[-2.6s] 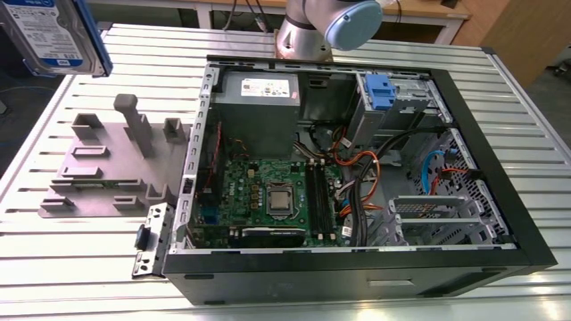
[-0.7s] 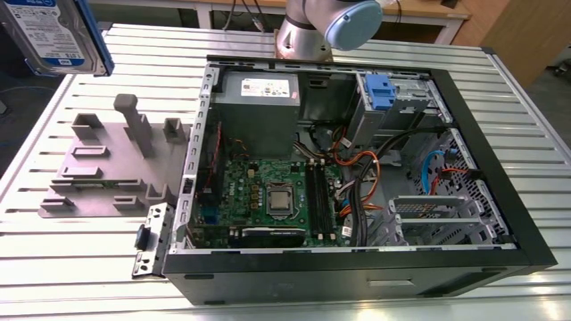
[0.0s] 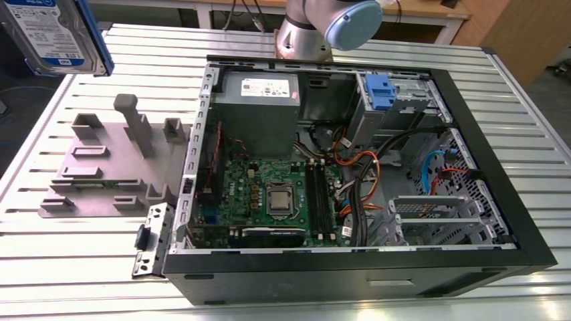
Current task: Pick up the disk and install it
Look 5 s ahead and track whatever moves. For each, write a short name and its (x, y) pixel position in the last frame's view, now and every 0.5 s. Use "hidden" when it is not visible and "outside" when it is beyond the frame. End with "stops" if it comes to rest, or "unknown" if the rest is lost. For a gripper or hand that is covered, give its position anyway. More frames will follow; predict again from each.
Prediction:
hard drive in blue caddy: (51, 25) (51, 25) (50, 22) (47, 18) (45, 15) (43, 11) (41, 8) (40, 9) stops

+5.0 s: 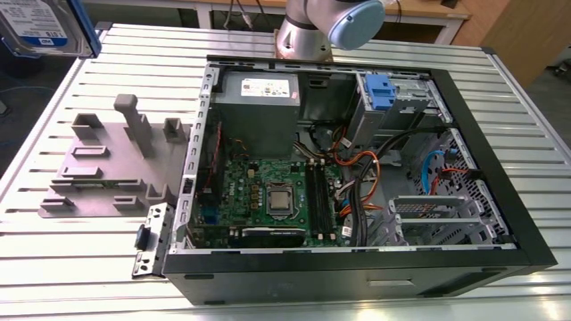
hard drive in blue caddy: (36, 8) (36, 8) (37, 8) (38, 9) (40, 9) (42, 9) (43, 9) (44, 9) (46, 9) stops

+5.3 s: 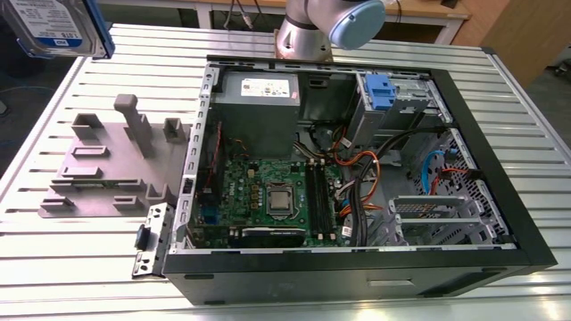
hard drive in blue caddy: (50, 9) (51, 9) (53, 9) (54, 9) (56, 9) (57, 9) (59, 9) (60, 9) stops

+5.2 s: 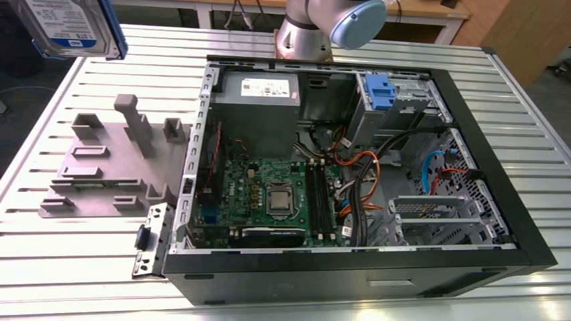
hard drive in blue caddy: (65, 9) (67, 9) (68, 9) (70, 9) (72, 9) (73, 9) (75, 9) (76, 9) stops

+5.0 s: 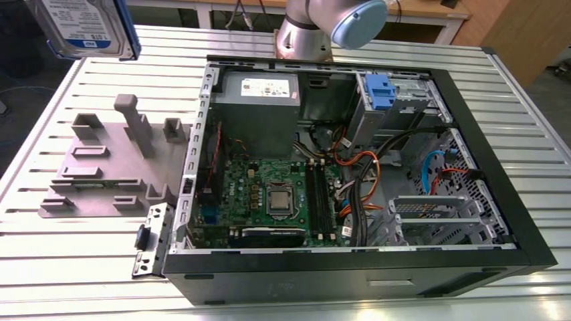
hard drive in blue caddy: (80, 9) (82, 9) (84, 9) (85, 9) (86, 10) (87, 11) (87, 11) (87, 12) (87, 13) (91, 14) (95, 14)

